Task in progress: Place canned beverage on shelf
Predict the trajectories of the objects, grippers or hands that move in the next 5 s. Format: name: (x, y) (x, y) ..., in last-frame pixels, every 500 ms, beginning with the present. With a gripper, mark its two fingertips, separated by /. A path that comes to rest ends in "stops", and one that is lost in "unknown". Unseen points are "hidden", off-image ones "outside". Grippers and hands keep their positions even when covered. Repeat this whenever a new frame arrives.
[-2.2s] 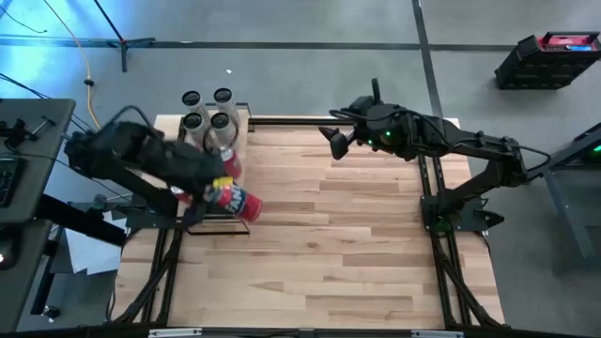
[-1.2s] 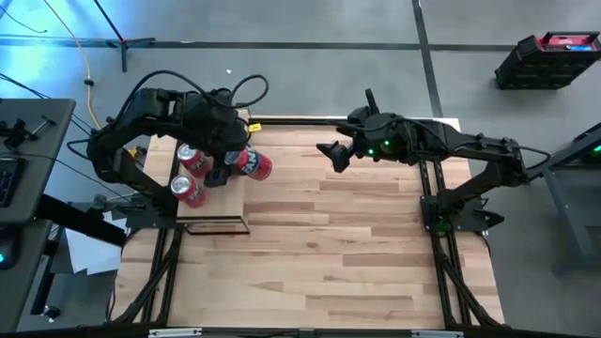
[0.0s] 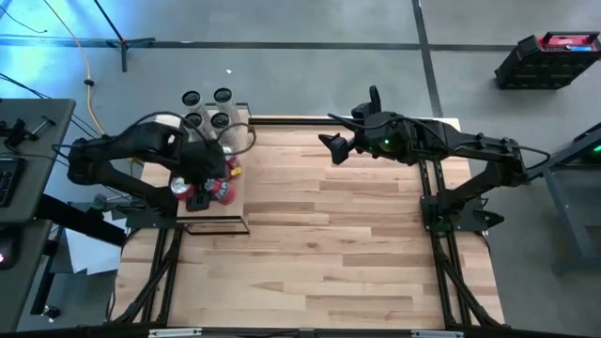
robot's left gripper: (217, 177)/(216, 197) (216, 177)/(216, 197) (219, 181)/(220, 201) (218, 182)/(221, 202) (221, 183)/(223, 203) (221, 180)/(223, 200) (222, 179)/(224, 200) (223, 176)/(225, 198) (234, 162)/(236, 185) (253, 150)/(256, 169) (249, 157)/(250, 159)

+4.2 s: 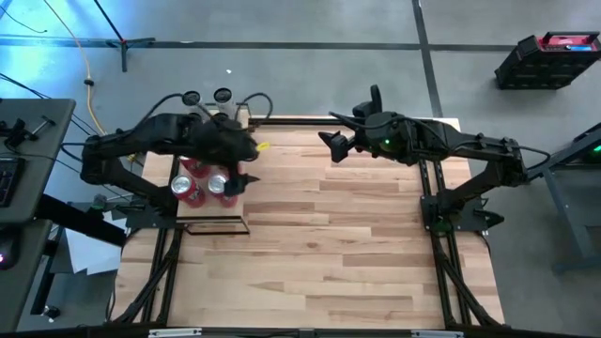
robot's left gripper: (255, 153)/(257, 178) (254, 150)/(256, 162) (248, 154)/(248, 155) (242, 156)/(242, 157) (238, 159)/(238, 159) (235, 154)/(235, 154) (208, 152)/(208, 152) (203, 158)/(203, 158) (200, 161)/(200, 161) (198, 155)/(198, 155) (197, 150)/(197, 150)

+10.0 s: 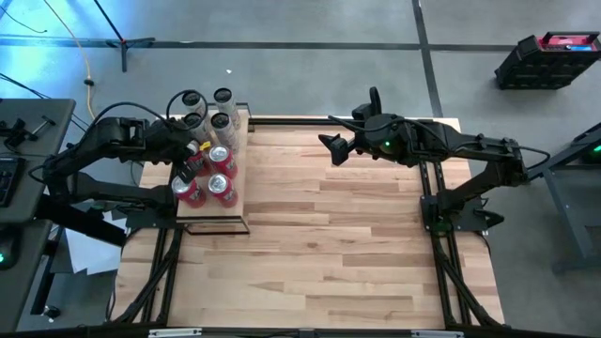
robot's left gripper: (193, 152)/(193, 152) (194, 152)/(194, 152) (213, 150)/(213, 150) (218, 153)/(218, 153) (217, 150)/(217, 150) (220, 153)/(220, 153) (219, 151)/(219, 151) (219, 151)/(219, 151) (208, 148)/(208, 148) (191, 143)/(191, 143) (192, 150)/(192, 150)

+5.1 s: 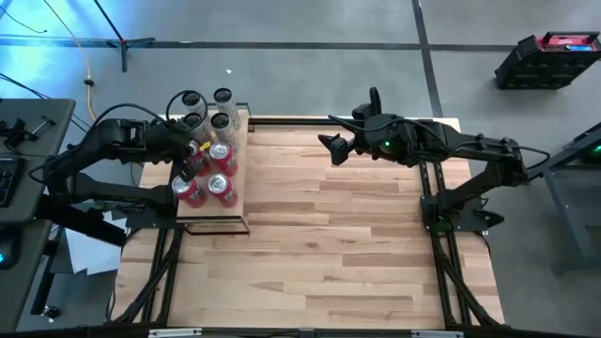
robot's left gripper: (192, 150)/(192, 150) (193, 151)/(193, 151) (193, 153)/(193, 153) (192, 151)/(192, 151) (195, 154)/(195, 154) (195, 154)/(195, 154) (195, 150)/(195, 150) (198, 136)/(198, 136) (174, 137)/(174, 137) (182, 132)/(182, 132) (215, 120)/(215, 120)
robot's right gripper: (320, 136)/(340, 124) (320, 137)/(340, 124) (320, 136)/(340, 124) (321, 133)/(341, 122) (319, 138)/(338, 126) (319, 138)/(338, 126) (319, 137)/(338, 127) (317, 112)/(336, 108) (313, 122)/(332, 103) (310, 130)/(325, 104) (314, 133)/(328, 105)

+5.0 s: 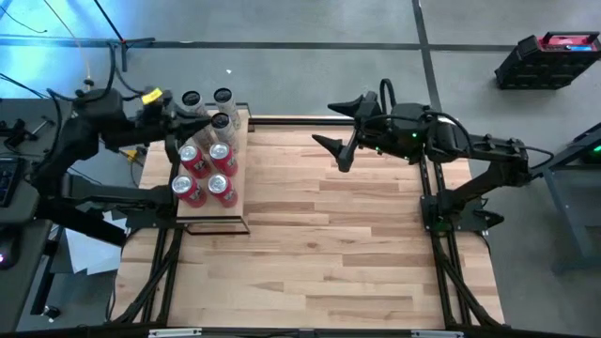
robot's left gripper: (215, 120)/(215, 120) (190, 118)/(190, 118) (181, 114)/(181, 114) (187, 98)/(187, 98) (180, 94)/(180, 94) (181, 95)/(181, 95) (184, 97)/(184, 97) (186, 97)/(186, 97) (192, 99)/(192, 99) (191, 117)/(191, 117) (194, 118)/(194, 118)
robot's right gripper: (314, 133)/(328, 105) (316, 129)/(331, 104) (313, 146)/(324, 119) (295, 149)/(307, 124) (293, 176)/(299, 149) (292, 175)/(300, 149) (291, 174)/(299, 148) (290, 172)/(298, 147) stops

